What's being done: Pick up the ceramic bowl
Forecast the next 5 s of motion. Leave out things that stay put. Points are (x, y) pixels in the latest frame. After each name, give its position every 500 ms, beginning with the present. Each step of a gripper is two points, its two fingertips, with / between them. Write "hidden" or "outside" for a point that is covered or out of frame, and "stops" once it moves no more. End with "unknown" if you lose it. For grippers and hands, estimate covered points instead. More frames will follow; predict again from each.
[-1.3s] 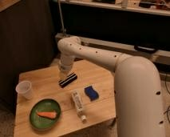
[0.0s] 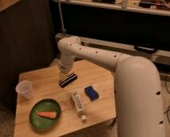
robot's right gripper: (61, 80)/(63, 77) (61, 80)/(63, 77) (60, 79)/(63, 76) (56, 75)/(58, 72) (49, 89)/(56, 79) (45, 102)/(56, 88) (48, 99)/(58, 86) (50, 100)/(57, 90) (51, 100)/(54, 96) (49, 103)/(55, 96) (49, 103)/(55, 95)

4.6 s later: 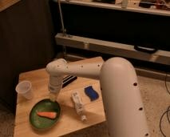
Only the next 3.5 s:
green ceramic bowl: (45, 115) (48, 112) (49, 112) (49, 112) (49, 112) (49, 112) (48, 111) (47, 109)
orange carrot: (48, 115) (50, 112) (50, 111) (50, 111) (50, 111) (50, 111) (50, 110) (50, 109)
robot's right gripper: (49, 103)/(55, 96) (49, 102)/(55, 95) (50, 101)/(55, 93) (50, 99)/(55, 92) (50, 102)/(55, 94) (52, 103)/(56, 95) (53, 104)/(56, 100) (54, 101)/(55, 99)

